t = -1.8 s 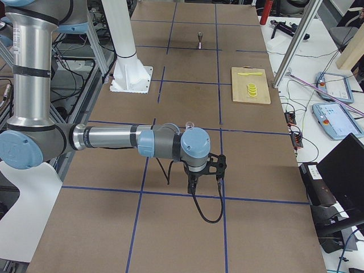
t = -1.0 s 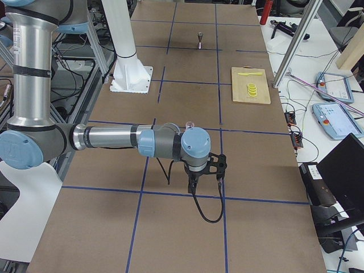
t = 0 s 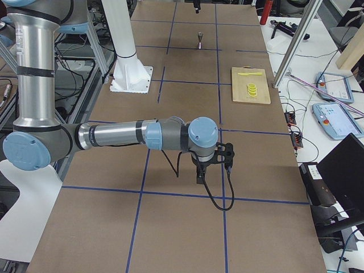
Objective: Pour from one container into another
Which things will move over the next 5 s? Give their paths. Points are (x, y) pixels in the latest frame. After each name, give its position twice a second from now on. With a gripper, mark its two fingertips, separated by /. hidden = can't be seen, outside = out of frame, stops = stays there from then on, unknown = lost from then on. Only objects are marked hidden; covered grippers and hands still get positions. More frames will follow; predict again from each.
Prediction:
robot's left gripper: (201, 11)/(198, 14) (196, 23)/(196, 26) (195, 29)/(194, 34) (196, 31)/(196, 37) (200, 36)/(201, 42) (203, 36)/(205, 42) (204, 38)/(205, 43) (202, 40)/(203, 45) stops
robot's right gripper: (203, 159)/(201, 179) (203, 154)/(202, 175) stops

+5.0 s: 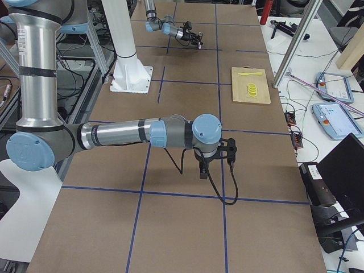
robot's left gripper: (202, 41)/(203, 45) (202, 42)/(203, 45) (202, 42)/(203, 45) (203, 42)/(203, 45) (203, 42)/(203, 45) (203, 42)/(204, 45) (204, 42)/(204, 44) (205, 38)/(205, 39) stops
robot's right gripper: (204, 153)/(203, 174) (204, 153)/(203, 174) (204, 154)/(203, 174) (204, 154)/(203, 174) (204, 154)/(203, 174) (204, 153)/(203, 174) (204, 153)/(203, 174) (206, 142)/(203, 162) (202, 124)/(199, 142) (195, 119)/(192, 135) (193, 114)/(191, 129)

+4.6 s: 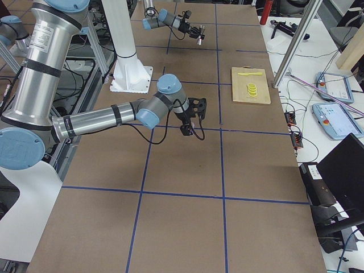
robot's right gripper: (194, 118)/(191, 134) (192, 113)/(190, 128) (186, 113)/(185, 126) (185, 119)/(184, 131) (187, 120)/(187, 132) (188, 122)/(188, 133) (189, 123)/(188, 134) (190, 123)/(189, 134) (192, 124)/(192, 135) (193, 123)/(193, 134) (194, 123)/(194, 132)

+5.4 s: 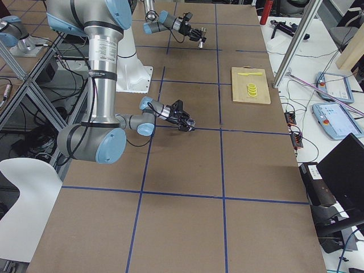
steel jigger: (202, 38) (202, 40) (202, 43) (201, 50) (200, 59) (199, 65) (199, 68) (198, 71) stops
small clear glass cup: (191, 125) (195, 114) (200, 103) (203, 92) (203, 82) (204, 75) (205, 71) (206, 67) (207, 67) stops
robot's left gripper: (206, 41)/(205, 42) (206, 41)/(205, 43) (205, 47)/(204, 48) (204, 55)/(203, 57) (203, 63)/(202, 64) (203, 70)/(201, 71) (203, 73)/(201, 75) (202, 76)/(200, 78) stops
robot's right gripper: (195, 123)/(195, 129) (199, 113)/(200, 119) (205, 98)/(208, 103) (205, 87)/(209, 91) (205, 80)/(209, 83) (206, 75)/(210, 76) (207, 70)/(211, 71) (209, 67)/(213, 68) (210, 67)/(214, 66) stops

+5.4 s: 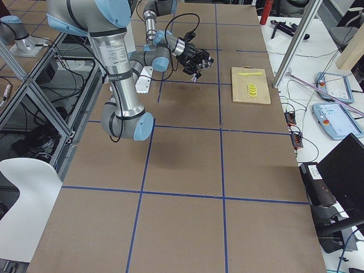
steel jigger: (197, 72) (197, 72) (197, 72) (197, 72) (197, 72) (197, 72) (198, 72) (198, 72) (198, 69) (199, 66) (202, 60)
small clear glass cup: (207, 63) (206, 62) (206, 62) (206, 61) (207, 59) (207, 59) (207, 58) (208, 58) (211, 60) (216, 62) (218, 68)
robot's left gripper: (201, 77)/(199, 78) (201, 77)/(199, 79) (201, 77)/(199, 79) (201, 77)/(199, 79) (201, 77)/(199, 79) (201, 77)/(199, 79) (201, 77)/(199, 78) (201, 76)/(199, 78) (202, 75)/(201, 77) (203, 72)/(201, 73) (205, 66)/(203, 67)
robot's right gripper: (209, 65)/(214, 62) (208, 65)/(212, 61) (208, 64)/(212, 60) (208, 64)/(212, 59) (209, 63)/(213, 58) (209, 62)/(213, 56) (209, 60)/(213, 56) (209, 60)/(213, 57) (211, 58)/(214, 57) (216, 56)/(218, 58) (224, 68)/(225, 71)

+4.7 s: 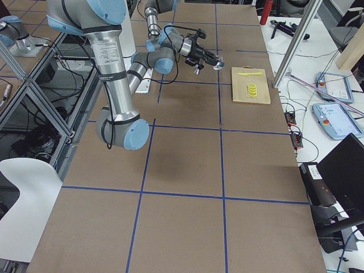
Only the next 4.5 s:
steel jigger: (199, 65) (204, 55) (211, 45) (214, 38) (213, 33) (211, 29) (208, 30) (204, 34) (202, 37) (200, 39)
small clear glass cup: (218, 64) (219, 73) (216, 86) (212, 97) (207, 103) (203, 109) (199, 112) (196, 115) (194, 116) (193, 116)
robot's left gripper: (203, 69)/(201, 71) (209, 59)/(207, 60) (216, 48)/(215, 49) (218, 37)/(217, 38) (217, 28)/(217, 29) (215, 29)/(216, 31) (212, 31)/(212, 32) (207, 36)/(207, 37) (204, 40)/(204, 42) (203, 42)/(203, 43)
robot's right gripper: (221, 60)/(223, 63) (224, 74)/(225, 78) (220, 88)/(220, 93) (219, 97)/(217, 103) (217, 100)/(215, 107) (211, 108)/(209, 116) (203, 111)/(202, 118) (201, 113)/(200, 120) (199, 115)/(198, 121) (198, 115)/(197, 122)

